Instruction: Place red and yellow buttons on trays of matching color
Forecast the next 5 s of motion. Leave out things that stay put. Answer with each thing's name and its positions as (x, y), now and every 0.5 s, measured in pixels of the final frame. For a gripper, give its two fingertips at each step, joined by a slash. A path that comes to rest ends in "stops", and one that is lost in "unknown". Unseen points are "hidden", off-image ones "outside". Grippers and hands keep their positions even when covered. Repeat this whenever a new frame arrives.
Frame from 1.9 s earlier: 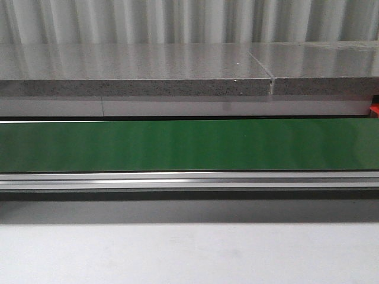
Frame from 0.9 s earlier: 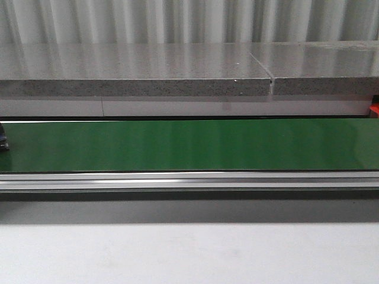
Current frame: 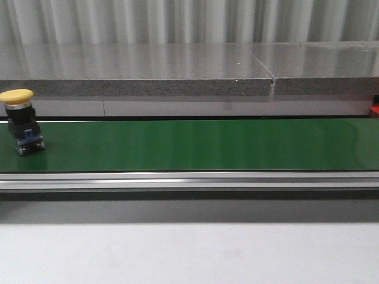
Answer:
yellow push button: (23, 122) (43, 122) (60, 122) (81, 121) (102, 121) (123, 121) (142, 121) (161, 121) (181, 121) (200, 121) (220, 121)

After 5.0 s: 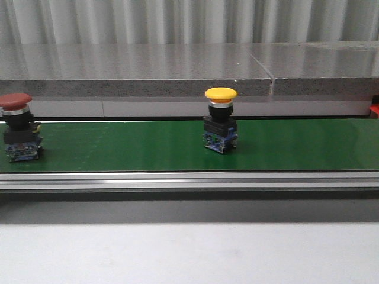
yellow push button: (220, 121) (243, 120) (261, 120) (276, 118) (291, 116) (327, 81) hidden hidden hidden hidden hidden
red push button: (20, 128) (43, 127) (62, 127) (82, 126) (103, 126) (121, 126) (143, 126) (164, 126) (185, 126) (205, 125) (225, 125)
robot's right gripper: outside outside (318, 35)/(357, 39) (278, 85)/(308, 84) (282, 99)/(300, 96) (316, 57)/(339, 57) outside outside stops

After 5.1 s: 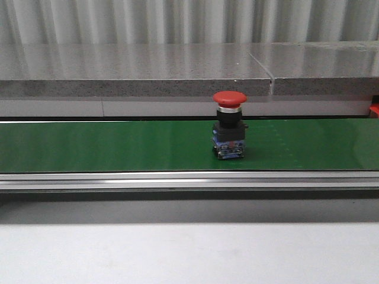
red push button: (229, 125) (250, 125) (271, 125) (293, 124) (314, 124) (335, 124) (351, 124) hidden hidden hidden hidden
robot's right gripper: outside outside outside outside outside (357, 79)/outside (339, 103)/(368, 99) (355, 87)/outside outside outside outside

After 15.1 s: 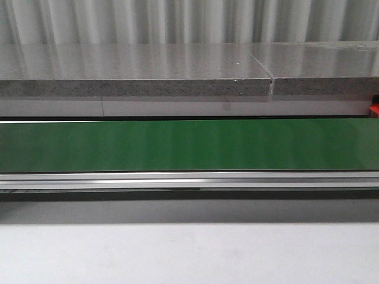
red push button: hidden hidden (9, 125) (26, 124) (42, 123) (60, 123) (79, 122) (99, 122) (117, 122) (136, 122) (147, 122)

